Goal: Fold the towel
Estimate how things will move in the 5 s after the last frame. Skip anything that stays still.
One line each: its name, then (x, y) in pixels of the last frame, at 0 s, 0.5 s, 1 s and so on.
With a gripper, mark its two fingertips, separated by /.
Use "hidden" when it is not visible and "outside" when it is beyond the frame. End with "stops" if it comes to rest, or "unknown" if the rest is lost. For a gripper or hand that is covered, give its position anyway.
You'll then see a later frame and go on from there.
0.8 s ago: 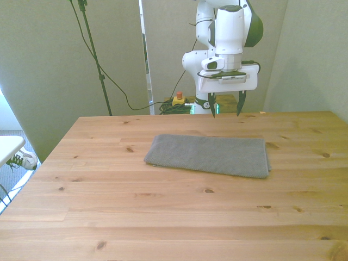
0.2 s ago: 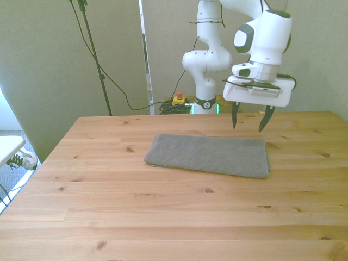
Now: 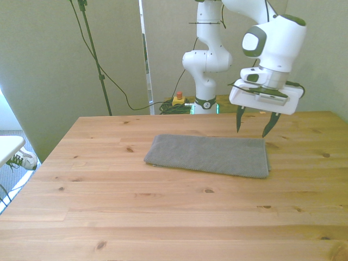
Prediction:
gray towel: (210, 154) (210, 154) (210, 154) (210, 154) (210, 154) (210, 154) (211, 151) (211, 147) (194, 145) (184, 144) (178, 146)
gripper: (240, 131)/(263, 137) (263, 140)/(283, 150) (263, 141)/(280, 153) (252, 142)/(269, 154) (249, 142)/(265, 154) (251, 146)/(261, 153) (258, 141)/(260, 141) (241, 117)/(241, 117) (205, 104)/(205, 104) (181, 102)/(181, 102) (164, 123)/(164, 123)

